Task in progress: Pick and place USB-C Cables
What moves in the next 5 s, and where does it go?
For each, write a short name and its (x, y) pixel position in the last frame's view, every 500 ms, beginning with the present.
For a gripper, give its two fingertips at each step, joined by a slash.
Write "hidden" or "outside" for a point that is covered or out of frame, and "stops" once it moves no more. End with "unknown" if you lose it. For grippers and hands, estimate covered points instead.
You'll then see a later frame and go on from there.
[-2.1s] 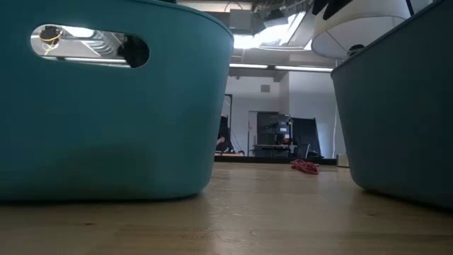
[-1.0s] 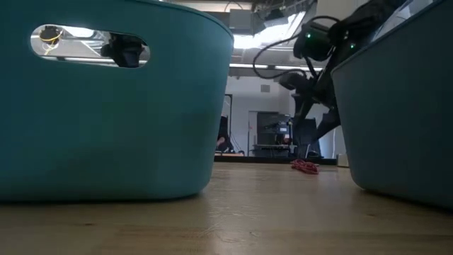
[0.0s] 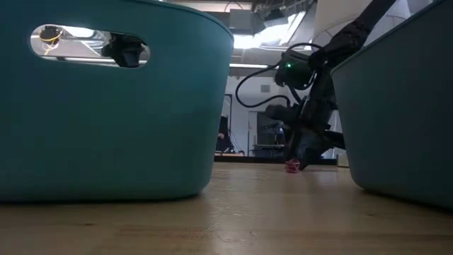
red coiled cable: (293, 166) (293, 165) (292, 132) (273, 6) hidden hidden hidden hidden (137, 50) hidden hidden
right gripper: (286, 162)/(301, 169) (290, 161)/(294, 167) (294, 129)/(292, 135) (273, 4)/(269, 8) outside outside outside outside (312, 6)/(319, 11) stops
left gripper: (122, 84)/(136, 84) (122, 84)/(136, 84) outside outside outside outside outside outside (129, 57)/(138, 58) (126, 74)/(133, 75) (117, 131)/(134, 131)

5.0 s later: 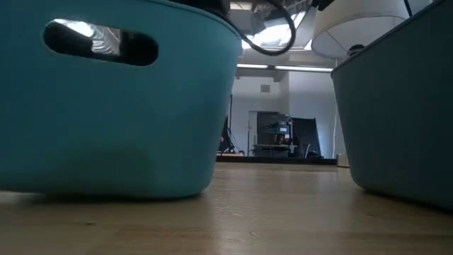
teal plastic bin: (108, 97) (101, 95) (95, 98) stops
left gripper: (117, 131)/(134, 131) (106, 120)/(134, 124) (134, 70)/(157, 71) (134, 69)/(156, 69) (117, 98)/(139, 98) (98, 132)/(123, 132) (96, 156)/(119, 156) (101, 163)/(114, 163) (110, 132)/(120, 132) (119, 102)/(126, 102) (118, 56)/(125, 56)

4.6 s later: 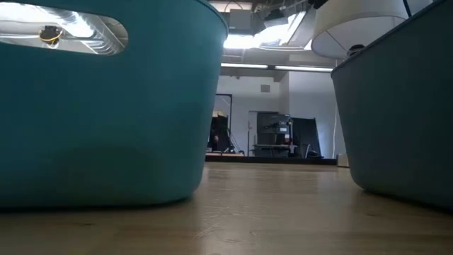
left gripper: (120, 96)/(127, 96) (117, 47)/(124, 47) (108, 32)/(116, 32) (93, 32)/(103, 31) (77, 33)/(87, 31) (61, 34)/(72, 31) (61, 85)/(72, 84) (67, 124)/(84, 124) (59, 126)/(82, 126) (45, 117)/(70, 117) (31, 108)/(59, 108)

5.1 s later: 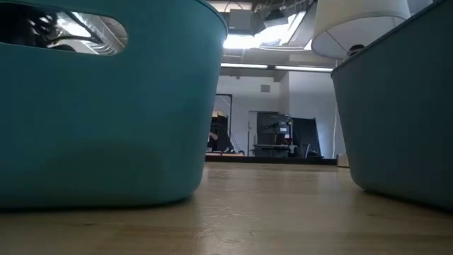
teal plastic bin: (93, 98) (103, 97) (109, 97) (112, 97) (112, 97) (112, 97) (128, 98) (147, 99) (159, 101) (170, 102) (177, 103)
left gripper: (28, 106)/(57, 106) (51, 101)/(79, 101) (57, 99)/(85, 99) (45, 93)/(71, 94) (25, 78)/(45, 80) (4, 63)/(19, 66) outside outside outside outside outside

